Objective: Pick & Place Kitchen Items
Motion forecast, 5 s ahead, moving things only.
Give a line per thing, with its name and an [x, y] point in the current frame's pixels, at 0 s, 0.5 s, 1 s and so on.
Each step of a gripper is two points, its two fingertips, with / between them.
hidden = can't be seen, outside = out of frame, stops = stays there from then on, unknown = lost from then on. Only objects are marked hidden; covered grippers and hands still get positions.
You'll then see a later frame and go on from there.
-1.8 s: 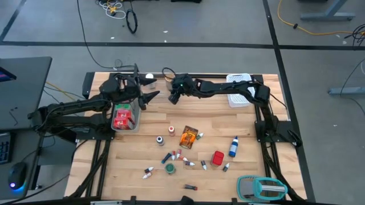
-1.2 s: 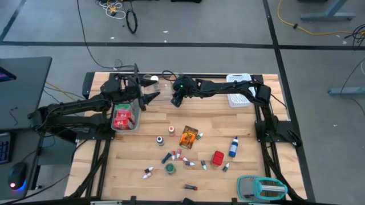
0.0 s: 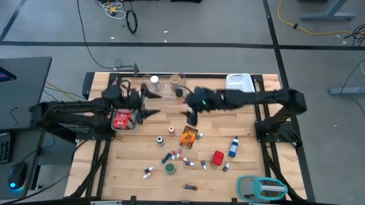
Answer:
green-capped spice jar: [170, 169] [170, 169] [170, 169] [170, 169] [170, 169] [168, 172] [167, 173] [168, 172] [169, 171] [169, 169] [171, 161]
robot's left gripper: [162, 98]/[161, 111] [167, 130]/[163, 144] [175, 159]/[169, 172] [175, 162]/[170, 175] [174, 163]/[169, 175] [176, 164]/[175, 167] [175, 165]/[174, 168] [169, 161]/[170, 171] [160, 173]/[164, 182] [162, 169]/[165, 178] [163, 165]/[166, 172]
robot's right gripper: [181, 114]/[184, 104] [194, 129]/[195, 118] [196, 128]/[196, 117] [196, 128]/[196, 117] [196, 128]/[196, 117] [196, 128]/[196, 117] [196, 128]/[196, 117] [195, 128]/[195, 116] [194, 125]/[194, 113] stops

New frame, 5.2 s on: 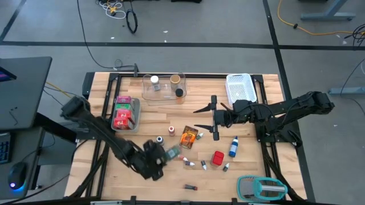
green-capped spice jar: [171, 154] [158, 109] [158, 92] [158, 96] [158, 92] [167, 89] [169, 89] [168, 88] [168, 85] [168, 83] [170, 82]
small dark blue tube: hidden [148, 146] [144, 143] [141, 141] stops
robot's left gripper: [164, 156]/[167, 164] [153, 115]/[158, 120] [154, 101]/[159, 103] [154, 102]/[160, 100] [156, 98]/[162, 93] [165, 96]/[169, 92] [166, 96]/[170, 93] [166, 96]/[170, 92] [168, 95]/[172, 92] [169, 94]/[172, 91] [172, 92]/[175, 88]
robot's right gripper: [194, 125]/[194, 112] [194, 125]/[194, 113] [194, 125]/[194, 113] [194, 125]/[194, 113] [194, 126]/[194, 114] [190, 116]/[193, 105] [175, 103]/[177, 94] [169, 92]/[172, 82] [168, 89]/[171, 79] [168, 88]/[171, 79] [169, 85]/[173, 75]

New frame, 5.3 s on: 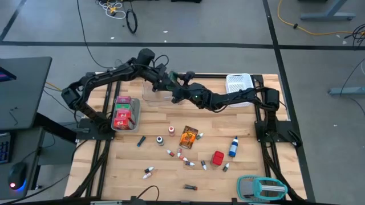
green-capped spice jar: [171, 81] [169, 84] [168, 87] [166, 89] [167, 92] [168, 95] stops
robot's left gripper: [174, 92]/[176, 88] [174, 90]/[176, 87] [170, 75]/[168, 79] [161, 63]/[163, 71] [158, 60]/[162, 68] [158, 62]/[163, 69] [157, 64]/[161, 72] [153, 81]/[156, 90] [159, 104]/[158, 113] [165, 109]/[164, 118] [165, 105]/[166, 114]
robot's right gripper: [170, 83]/[174, 73] [171, 84]/[175, 78] [167, 94]/[170, 88] [162, 90]/[166, 84] [164, 95]/[168, 89] [164, 94]/[168, 88] [163, 94]/[168, 85] [181, 111]/[184, 101] [196, 138]/[196, 127] [198, 139]/[198, 129] [208, 154]/[202, 144]

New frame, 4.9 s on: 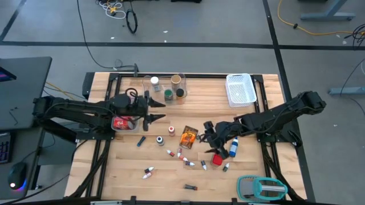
robot's right gripper: [205, 152]/[200, 143] [218, 155]/[211, 147] [223, 162]/[215, 154] [221, 163]/[213, 156] [219, 164]/[212, 156] [213, 165]/[207, 156] [213, 164]/[206, 155] [210, 163]/[205, 154] [207, 161]/[202, 149] [220, 170]/[210, 157] [221, 167]/[210, 156]

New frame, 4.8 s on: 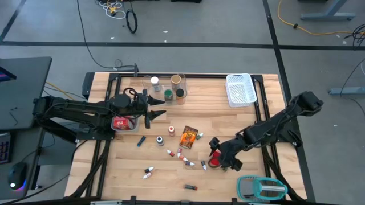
green-capped spice jar: [169, 96] [169, 96] [169, 96] [169, 96] [169, 96] [169, 96] [168, 94] [167, 90] [167, 88] [167, 87] hidden
red-lidded spice container: [216, 159] [212, 160] [208, 160] [197, 145] [180, 120] [166, 98] [166, 91] [169, 90] [169, 91] [170, 91] [172, 93]
robot's left gripper: [165, 102]/[166, 111] [165, 102]/[166, 111] [165, 102]/[166, 111] [165, 102]/[166, 110] [157, 99]/[156, 110] [155, 97]/[156, 107] stops
robot's right gripper: [221, 167]/[210, 157] [220, 166]/[209, 156] [215, 166]/[209, 159] [200, 152]/[198, 143] [179, 109]/[181, 99] [163, 101]/[164, 93] [165, 97]/[167, 89] [169, 95]/[170, 87] [170, 95]/[170, 87] [168, 97]/[169, 89] [174, 99]/[174, 91]

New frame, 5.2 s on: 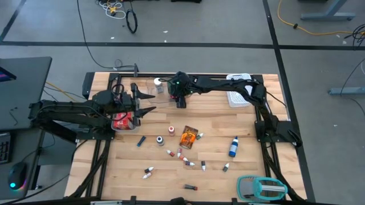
robot's left gripper: [155, 96]/[156, 107] [155, 96]/[156, 107] [155, 96]/[156, 107] [155, 97]/[156, 107] [159, 101]/[158, 110] [172, 109]/[172, 118] [187, 118]/[188, 125] [193, 121]/[194, 127] [191, 126]/[191, 132] [188, 126]/[189, 134] [186, 128]/[186, 132]
robot's right gripper: [174, 99]/[174, 91] [173, 98]/[173, 90] [172, 95]/[172, 86] [177, 106]/[177, 98] [193, 136]/[191, 128] [200, 135]/[198, 127] [199, 135]/[196, 126] [203, 135]/[201, 127] stops

